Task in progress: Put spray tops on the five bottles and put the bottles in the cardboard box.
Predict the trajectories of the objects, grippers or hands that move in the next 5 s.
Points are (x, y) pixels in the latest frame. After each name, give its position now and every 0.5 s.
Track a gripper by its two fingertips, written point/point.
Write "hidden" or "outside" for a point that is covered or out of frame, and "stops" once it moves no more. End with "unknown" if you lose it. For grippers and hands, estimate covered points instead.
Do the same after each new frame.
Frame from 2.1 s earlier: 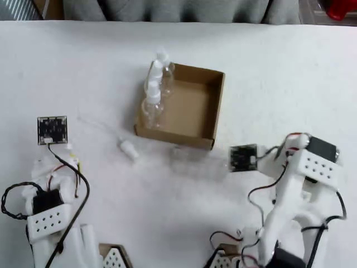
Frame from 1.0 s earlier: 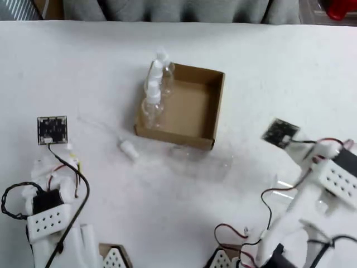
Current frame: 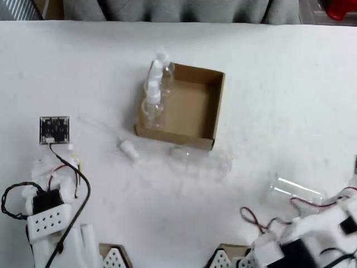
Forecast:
clear plastic bottle: (301, 193) (298, 184) (298, 183) (299, 185) (300, 186) hidden hidden (297, 180) (303, 153) (283, 129) (239, 126)
right gripper: (329, 204)/(350, 211) (322, 187)/(340, 203) (319, 179)/(336, 198) (317, 174)/(334, 194) (314, 169)/(332, 190) (309, 169)/(327, 189) (303, 170)/(321, 188) (298, 167)/(317, 185) (297, 144)/(319, 159) (274, 123)/(300, 132) (225, 121)/(255, 121)

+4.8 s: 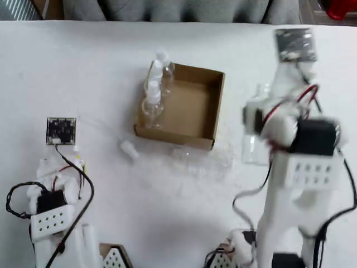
clear plastic bottle: (258, 126) (211, 126) (200, 125) (188, 127) (169, 142) (160, 150) (157, 153) (155, 156) stops
white spray top: hidden hidden hidden hidden hidden hidden hidden (126, 61) (128, 64) (130, 70) (135, 93)
left gripper: (68, 153)/(75, 152) (68, 153)/(75, 152) (68, 153)/(75, 152) (64, 147)/(71, 146) (43, 115)/(52, 115) (54, 92)/(66, 92) (86, 74)/(101, 73) (118, 56)/(137, 54) (120, 59)/(139, 56) (122, 65)/(141, 63) (127, 90)/(145, 89)
right gripper: (245, 120)/(274, 123) (195, 123)/(226, 118) (184, 121)/(215, 112) (172, 123)/(201, 110) (153, 143)/(178, 128) (144, 153)/(167, 136) (141, 156)/(164, 138) (139, 159)/(162, 141) stops

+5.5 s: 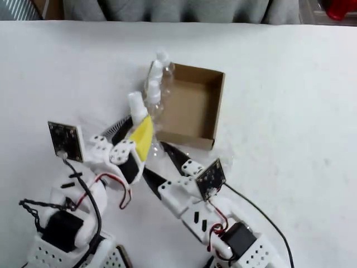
clear plastic bottle: (155, 156) (155, 156) (155, 156) (155, 156) (155, 156) (155, 156) (156, 156) (156, 156) (155, 157) (158, 154) (169, 141)
white spray top: (141, 116) (146, 124) (151, 131) (152, 131) (151, 131) (151, 131) (156, 132) (159, 134) (156, 135) (155, 130) (173, 113)
left gripper: (133, 114)/(150, 115) (138, 125)/(156, 125) (143, 132)/(164, 136) (130, 126)/(157, 132) (107, 114)/(137, 116) (99, 102)/(129, 100) (117, 105)/(144, 104) (126, 112)/(152, 111) (119, 117)/(146, 115) (105, 123)/(128, 121) (100, 131)/(106, 132)
right gripper: (138, 160)/(161, 141) (139, 162)/(162, 143) (139, 163)/(163, 145) (139, 163)/(162, 144) (139, 162)/(162, 143) (139, 161)/(161, 143) (140, 160)/(162, 142) (140, 160)/(163, 142) (138, 163)/(161, 144) (142, 158)/(165, 139) (155, 137)/(181, 122)

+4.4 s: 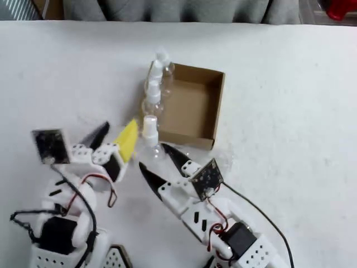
clear plastic bottle: (155, 157) (168, 144) (175, 128) (163, 112) (154, 123) (162, 124) (190, 104) (212, 90) (210, 78) (207, 74) (207, 76)
white spray top: (151, 133) (170, 116) (185, 102) (175, 80) (167, 90) (184, 100) (212, 84) (229, 69) (224, 52) (219, 48) (216, 53)
left gripper: (108, 122)/(135, 119) (94, 128)/(100, 128) (127, 144)/(131, 145) (165, 169)/(167, 172) (167, 165)/(171, 169) (153, 152)/(158, 155) (122, 144)/(128, 145) (89, 147)/(94, 147) stops
right gripper: (139, 162)/(161, 143) (153, 141)/(178, 125) (160, 123)/(192, 108) (150, 102)/(181, 87) (141, 116)/(171, 102) (153, 117)/(187, 108) (183, 96)/(217, 91) (204, 81)/(231, 77) (200, 67)/(227, 66) (197, 63)/(223, 63) (196, 66)/(222, 65)

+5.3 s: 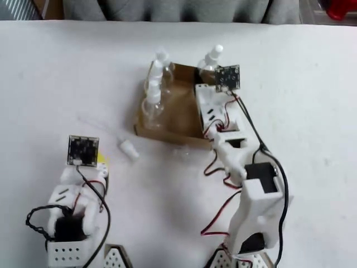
white spray top: (213, 56) (218, 60) (216, 62) (213, 63) stops
right gripper: (196, 69)/(221, 67) (200, 69)/(224, 68) (200, 71)/(223, 69) (198, 72)/(221, 70) (196, 76)/(222, 71) (194, 81)/(224, 74) (195, 80)/(224, 74) (195, 79)/(223, 73) (196, 75)/(225, 71) (203, 74)/(233, 69) (226, 95)/(255, 91)

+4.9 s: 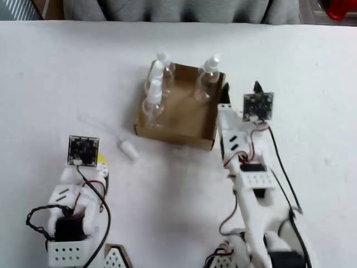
clear plastic bottle: (201, 162) (201, 162) (201, 162) (201, 162) (201, 162) (201, 162) (201, 162) (202, 165) (213, 173) (268, 167) (298, 181)
right gripper: (227, 83)/(257, 81) (223, 144)/(247, 132) (226, 183)/(244, 162) (227, 189)/(235, 161) (216, 183)/(225, 157) (212, 176)/(220, 151) (212, 181)/(219, 155) (211, 183)/(215, 155) (218, 191)/(221, 162) (276, 189)/(291, 166) (298, 202)/(318, 183)

